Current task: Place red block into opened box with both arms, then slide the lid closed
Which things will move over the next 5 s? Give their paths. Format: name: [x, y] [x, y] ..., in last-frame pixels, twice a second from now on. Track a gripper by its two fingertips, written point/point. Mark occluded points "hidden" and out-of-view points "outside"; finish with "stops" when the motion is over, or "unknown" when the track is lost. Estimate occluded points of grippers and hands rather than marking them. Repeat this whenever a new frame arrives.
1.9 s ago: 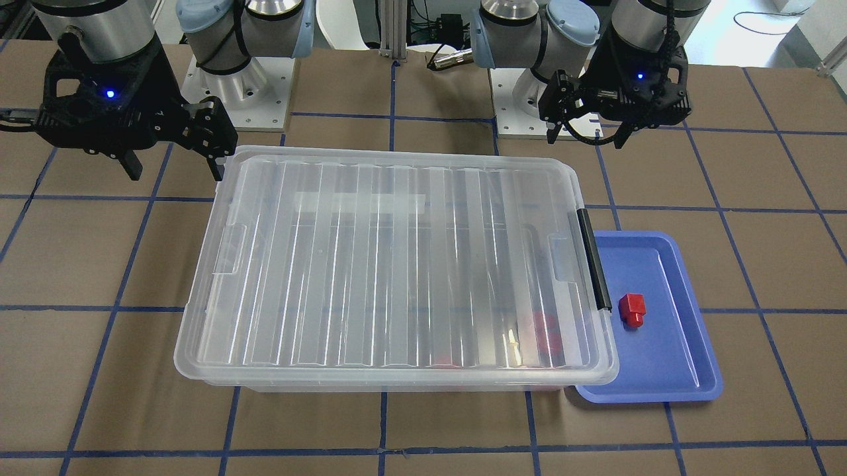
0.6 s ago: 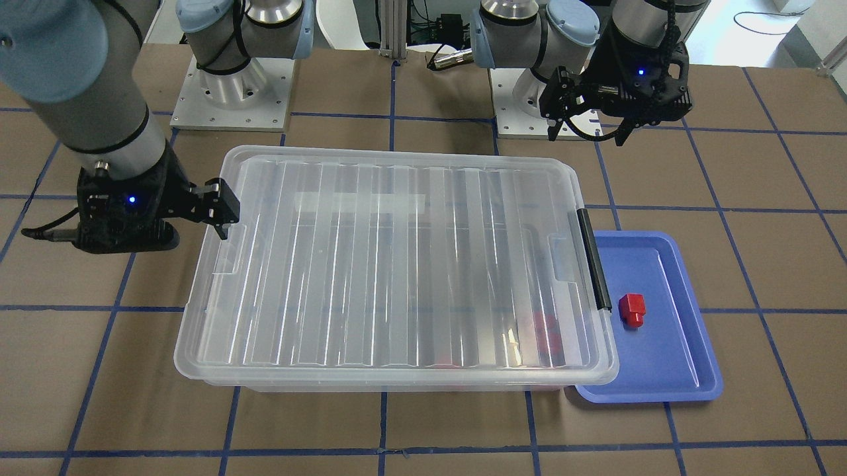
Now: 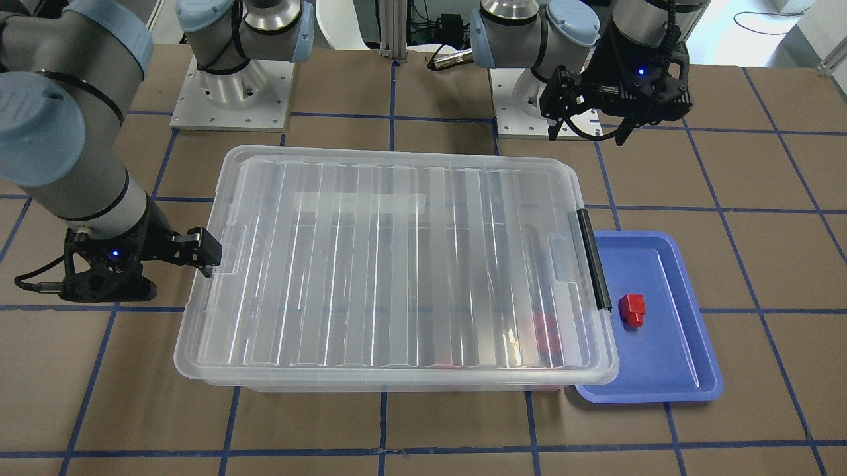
clear plastic lid: [397, 266] [393, 266] [378, 266] [342, 265] [306, 264] [278, 264] [250, 263] stops
red block: [633, 309] [633, 309] [633, 309] [633, 309] [633, 309] [633, 309] [633, 309] [633, 309] [634, 310] [639, 310] [644, 288]
robot's left gripper: [613, 142]/[552, 138] [613, 141]/[552, 136] [628, 143]/[567, 137] [695, 163]/[637, 156] [738, 219]/[682, 210] [719, 276]/[669, 268] [697, 295]/[651, 290] [669, 306]/[626, 303] [655, 311]/[614, 309] [642, 316]/[626, 315] [682, 313]/[663, 312]
robot's right gripper: [209, 276]/[147, 277] [207, 279]/[146, 280] [176, 280]/[114, 280] [139, 280]/[75, 282] [95, 280]/[31, 278] [71, 276]/[6, 274] [55, 273]/outside [47, 272]/outside [32, 267]/outside [2, 220]/outside [9, 186]/outside

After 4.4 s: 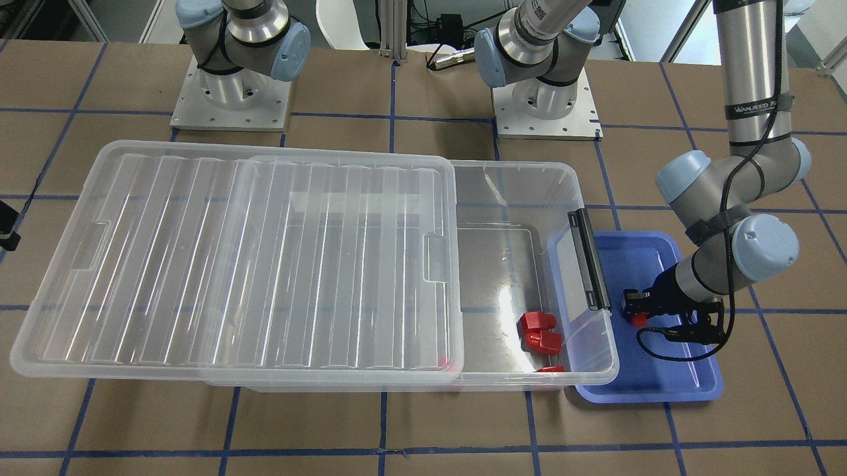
red block: [638, 313] [644, 291] [649, 269] [635, 253] [554, 254] [533, 267] [523, 282] [513, 296] [506, 300] [500, 301] [498, 300]
robot's left gripper: [640, 316]/[624, 315] [674, 317]/[656, 316] [689, 271]/[667, 269] [594, 243]/[572, 241] [550, 256]/[529, 255] [530, 268]/[512, 267] [522, 285]/[504, 284] [518, 295]/[500, 294] [510, 300]/[493, 299] [507, 300]/[490, 299] [517, 299]/[484, 297]
robot's right gripper: [5, 228]/outside outside [122, 192]/[43, 191] [193, 198]/[118, 197] [195, 204]/[120, 202] stops

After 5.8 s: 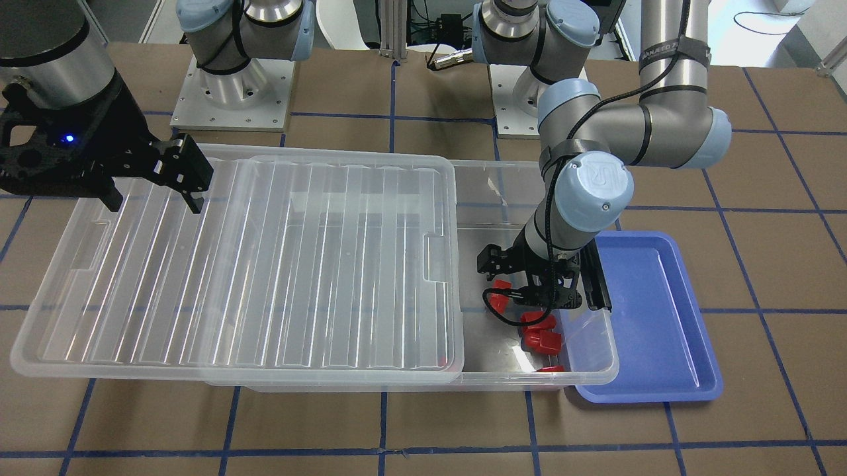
clear plastic lid: [247, 263] [247, 263] [247, 263] [247, 263] [247, 263] [256, 263] [286, 265] [316, 266] [344, 266] [372, 266] [384, 266]
robot's left gripper: [540, 278]/[491, 274] [574, 233]/[515, 228] [610, 178]/[545, 175] [616, 163]/[554, 162] stops
robot's right gripper: [196, 206]/[121, 203] [196, 206]/[122, 204] [192, 206]/[118, 204] [62, 210]/outside [5, 229]/outside [40, 242]/outside [71, 246]/[12, 247] [118, 259]/[58, 258] [160, 270]/[101, 266] [182, 276]/[122, 273] [168, 278]/[104, 275]

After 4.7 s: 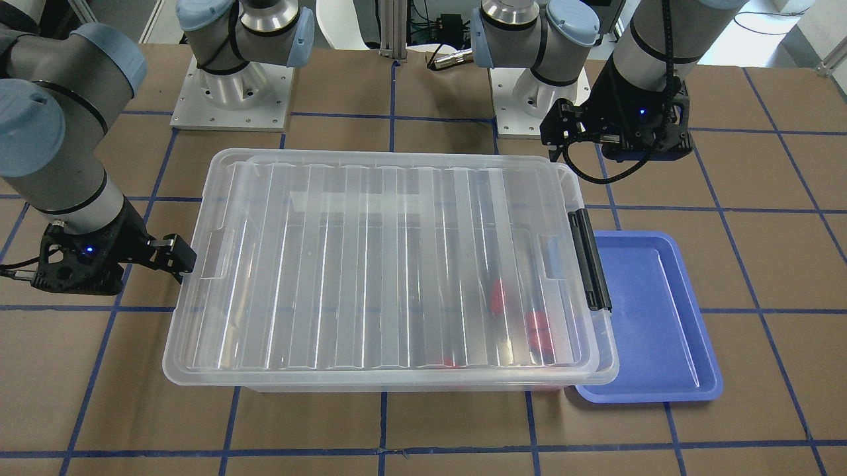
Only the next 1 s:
robot's right gripper: [180, 277]/[120, 274] [153, 269]/[86, 266] [140, 209]/[66, 205]

